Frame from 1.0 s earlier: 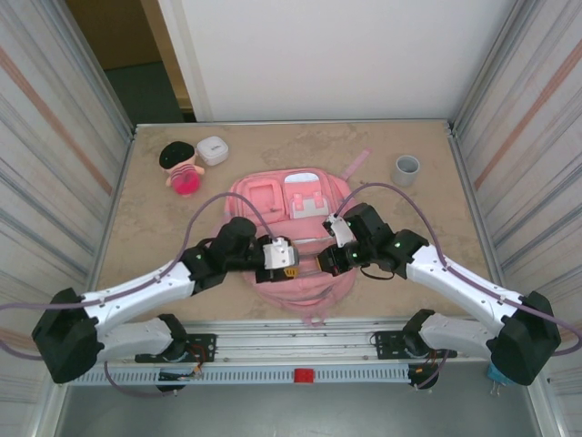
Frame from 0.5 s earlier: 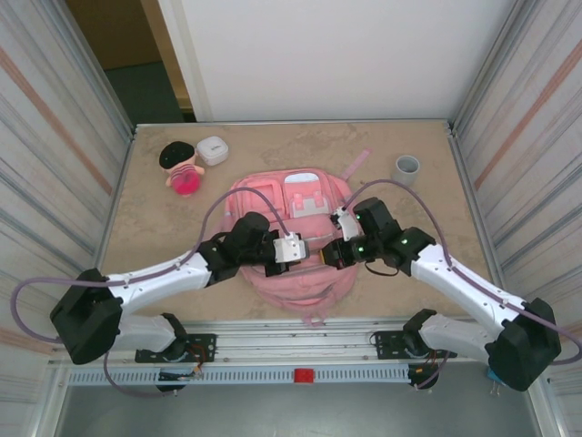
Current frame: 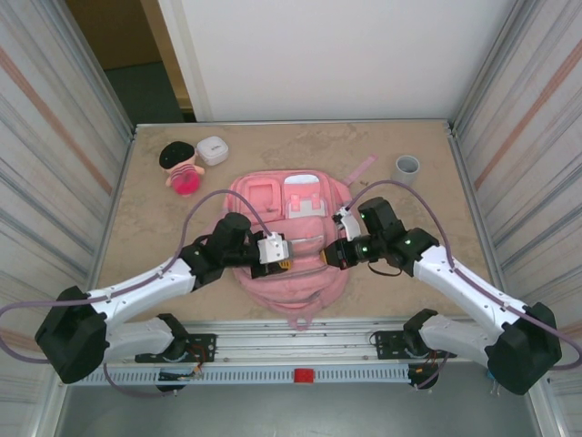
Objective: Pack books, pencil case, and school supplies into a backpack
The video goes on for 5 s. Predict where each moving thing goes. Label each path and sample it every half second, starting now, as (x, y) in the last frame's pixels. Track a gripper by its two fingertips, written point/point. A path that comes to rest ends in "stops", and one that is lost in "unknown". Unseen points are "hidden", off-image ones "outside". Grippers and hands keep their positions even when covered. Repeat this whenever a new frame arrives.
robot's left gripper: (290, 247)/(292, 261) (308, 247)/(310, 262) (311, 251)/(311, 253) (309, 255)/(309, 257) (307, 254)/(308, 259) (279, 222)/(295, 240) (240, 229)/(268, 236) (233, 249)/(260, 250) (235, 273)/(258, 271) (236, 271)/(262, 268) (227, 264)/(249, 258)
robot's right gripper: (321, 256)/(322, 256) (317, 259)/(317, 259) (328, 249)/(329, 249) (328, 244)/(329, 244) (325, 242)/(333, 242) (332, 215)/(355, 216) (318, 236)/(345, 233) (310, 249)/(335, 247) (316, 274)/(338, 274) (317, 268)/(341, 269) (320, 262)/(341, 265)

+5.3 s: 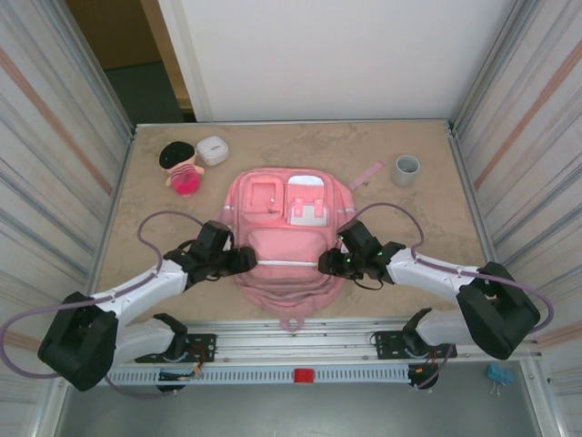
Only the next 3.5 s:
pink backpack: (288, 239) (294, 222) (299, 204) (301, 197) stops
robot's left gripper: (237, 263)/(254, 259) (245, 242)/(262, 238) (252, 217)/(268, 211) (235, 198)/(259, 192) (172, 190)/(210, 191) (172, 225)/(206, 229) (176, 218)/(208, 221) (171, 201)/(202, 200)
robot's right gripper: (320, 266)/(332, 269) (330, 241)/(340, 245) (331, 217)/(341, 221) (338, 203)/(354, 208) (378, 180)/(412, 182) (387, 218)/(419, 220) (380, 215)/(410, 213) (387, 199)/(417, 201)

